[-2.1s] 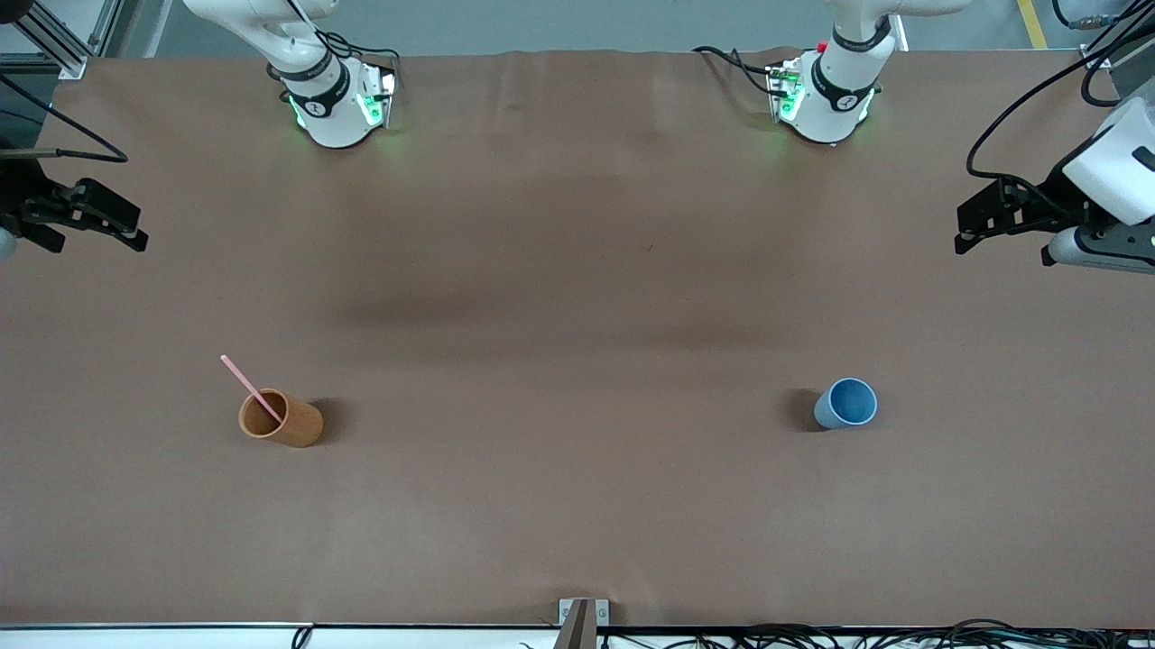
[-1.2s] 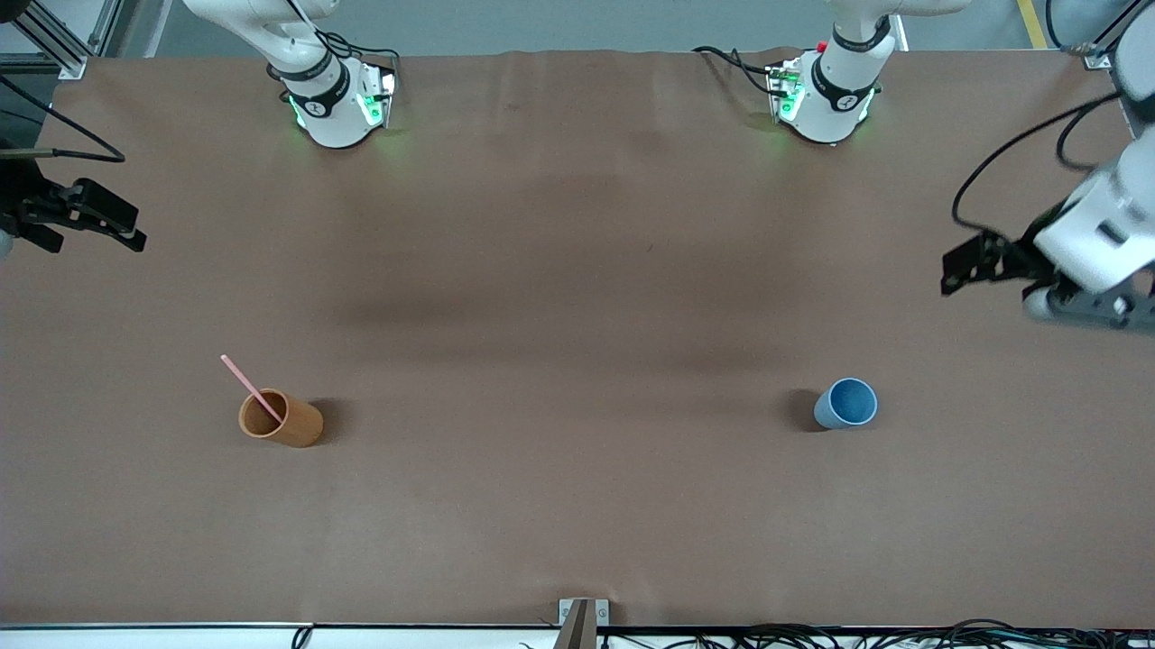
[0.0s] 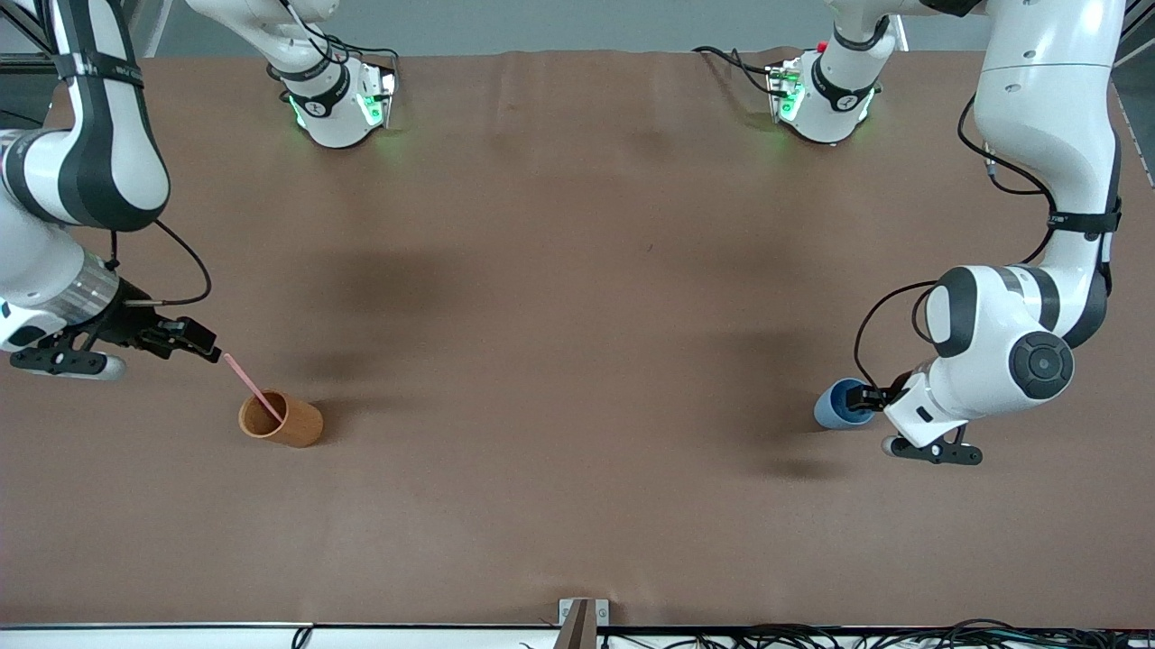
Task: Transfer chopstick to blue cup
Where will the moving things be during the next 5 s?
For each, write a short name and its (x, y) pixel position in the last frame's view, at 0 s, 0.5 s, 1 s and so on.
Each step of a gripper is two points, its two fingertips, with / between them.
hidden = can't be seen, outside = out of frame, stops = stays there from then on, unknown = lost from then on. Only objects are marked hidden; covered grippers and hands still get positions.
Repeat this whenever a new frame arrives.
pink chopstick: (260, 397) (261, 397) (262, 397) (261, 397) (260, 398) (227, 353) (281, 327) (412, 323) (519, 337) (581, 350) (584, 349)
blue cup: (845, 404) (817, 401) (790, 397) (710, 378) (613, 353) (605, 356) stops
robot's left gripper: (851, 406)/(895, 411) (850, 414)/(862, 416) (824, 409)/(827, 409) (687, 356)/(690, 355) (627, 348)/(630, 347) (619, 357)/(622, 356) (610, 364)/(640, 357) (703, 359)/(765, 353) (860, 311)/(933, 319) (941, 243)/(1021, 254) (941, 242)/(1021, 252)
robot's right gripper: (168, 353)/(213, 357) (203, 356)/(235, 357) (221, 355)/(239, 356) (228, 356)/(237, 357) (222, 358)/(227, 358) (180, 315)/(185, 315) (206, 271)/(211, 273) (387, 271)/(392, 274) (531, 295)/(536, 298) (575, 306)/(580, 308) (574, 309)/(579, 311)

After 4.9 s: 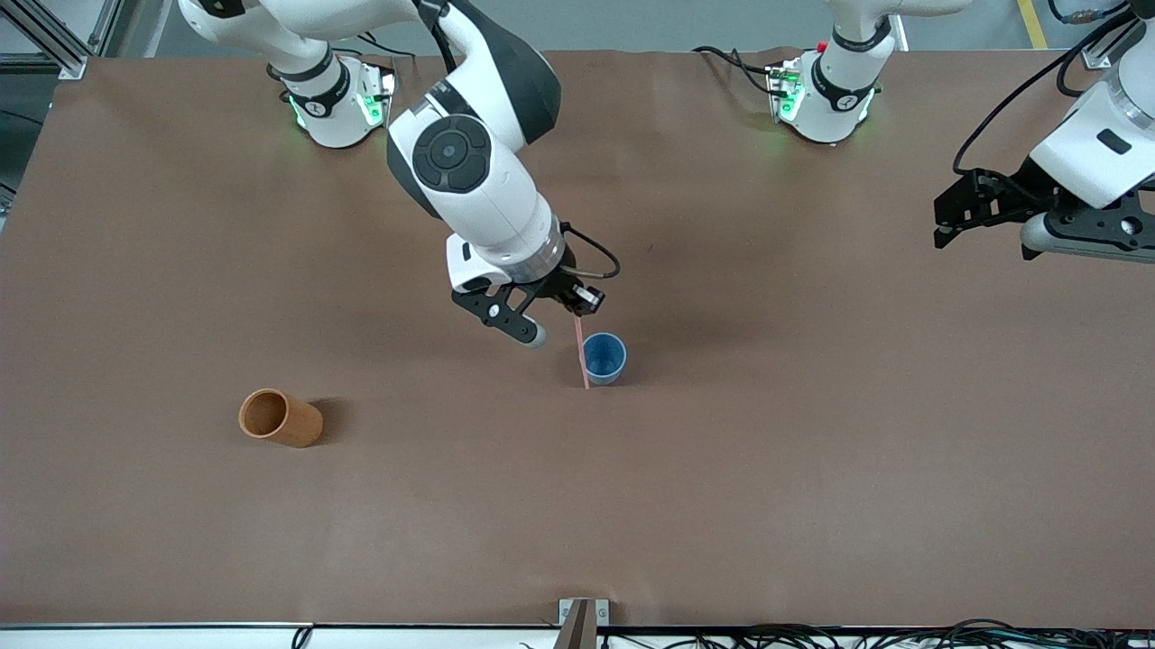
robot's right gripper: (574, 307)/(580, 310) (578, 297)/(583, 300) (574, 291)/(580, 294) (574, 292)/(580, 295) (576, 290)/(582, 292) (583, 284)/(588, 286) (581, 285)/(586, 288) (583, 283)/(588, 286) (585, 293)/(591, 296) (577, 304)/(603, 316) (435, 289)/(492, 314)

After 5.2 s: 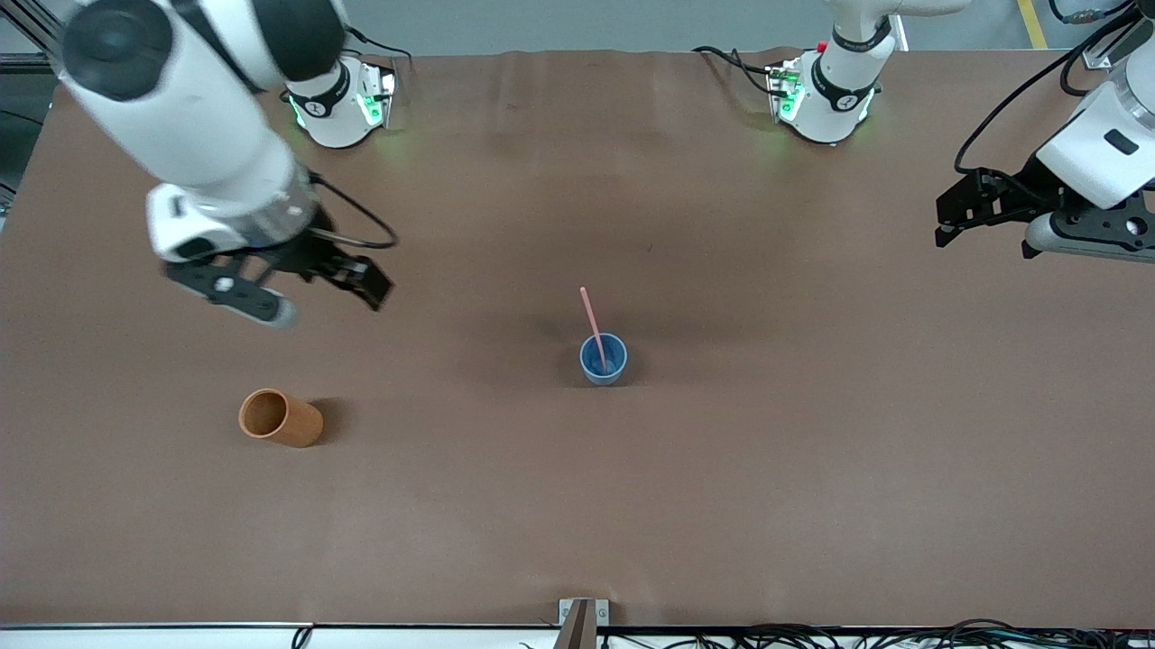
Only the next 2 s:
robot's right gripper: (313, 277)/(375, 303) (114, 244)/(182, 261) (33, 211)/(109, 225) (41, 197)/(120, 206) (36, 222)/(115, 229)

